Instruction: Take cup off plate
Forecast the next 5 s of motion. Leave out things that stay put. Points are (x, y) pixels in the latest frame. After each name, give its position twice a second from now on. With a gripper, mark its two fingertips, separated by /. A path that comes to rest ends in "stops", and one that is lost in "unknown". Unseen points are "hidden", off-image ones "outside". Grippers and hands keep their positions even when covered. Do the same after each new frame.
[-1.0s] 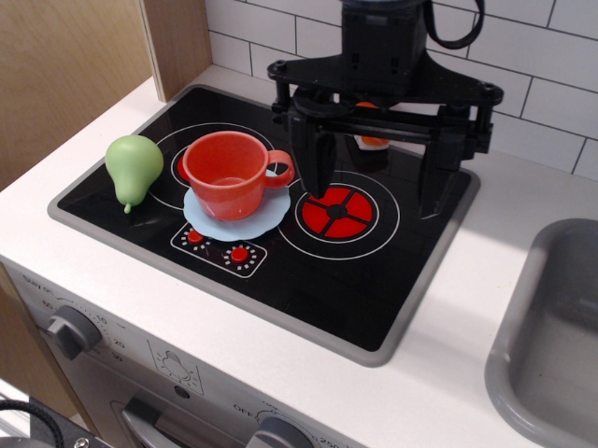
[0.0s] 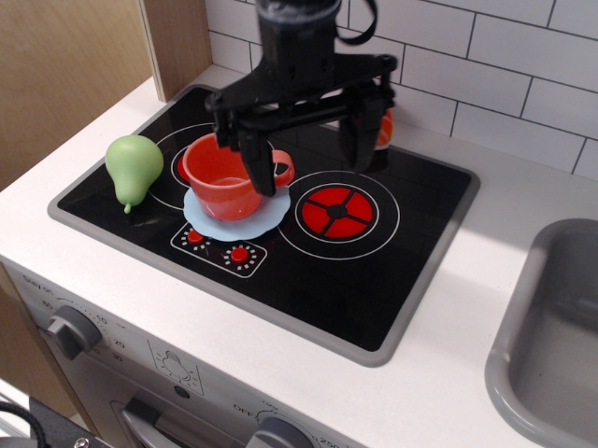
red cup: (231, 175) (231, 175) (231, 175) (231, 175) (231, 176) (234, 175) (243, 163) (316, 191) (366, 214) (368, 219) (368, 220)
black gripper: (268, 195)/(360, 172) (270, 211)/(325, 168) (281, 205)/(309, 153) (279, 205)/(297, 161) (292, 206)/(299, 188) (298, 201)/(302, 189) (308, 195)/(314, 182) (375, 226)/(382, 212) (430, 257)/(435, 243) (417, 268)/(440, 222) (418, 245)/(455, 189)

